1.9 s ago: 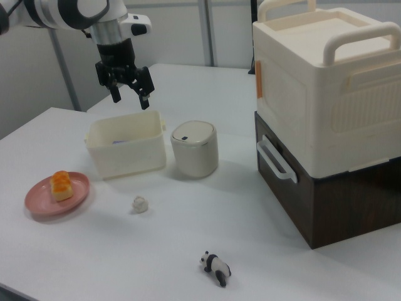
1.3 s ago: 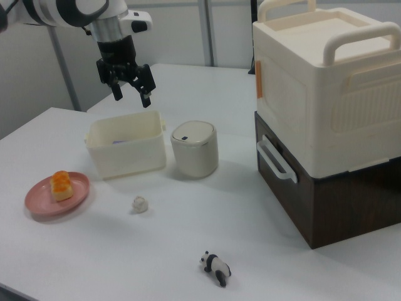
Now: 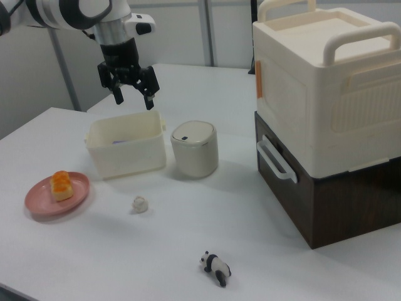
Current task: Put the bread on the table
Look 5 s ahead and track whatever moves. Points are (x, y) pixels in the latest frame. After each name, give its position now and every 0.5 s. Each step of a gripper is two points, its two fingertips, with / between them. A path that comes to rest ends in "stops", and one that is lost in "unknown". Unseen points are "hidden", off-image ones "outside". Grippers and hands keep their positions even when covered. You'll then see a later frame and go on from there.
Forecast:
golden bread loaf: (61, 186) (61, 186) (61, 186) (61, 186) (61, 186) (61, 186) (61, 186) (63, 184) (67, 179) (74, 175) (85, 172)
gripper: (150, 108)/(123, 104) (150, 109)/(122, 105) (129, 113)/(101, 112) (86, 136)/(55, 142) (72, 152)/(44, 160) (76, 169)/(53, 177) (67, 180)/(44, 188) (73, 184)/(53, 192) (69, 188)/(65, 190) (61, 170)/(58, 171) (71, 148)/(68, 149)

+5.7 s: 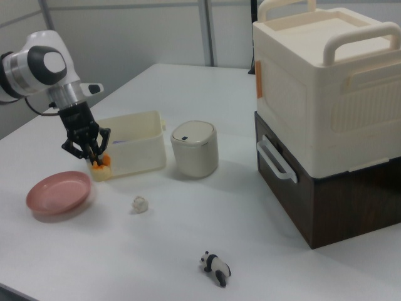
golden bread loaf: (100, 167) (98, 188) (96, 208) (94, 223) (92, 237) stops
gripper: (102, 169)/(99, 170) (88, 190)/(85, 191) (96, 192)/(82, 197) (106, 178)/(83, 188) (132, 149)/(102, 159) (146, 123)/(115, 127) (161, 113)/(135, 111) (164, 100)/(138, 95) (157, 99)/(131, 93) (153, 103)/(128, 96) (152, 102)/(128, 94)

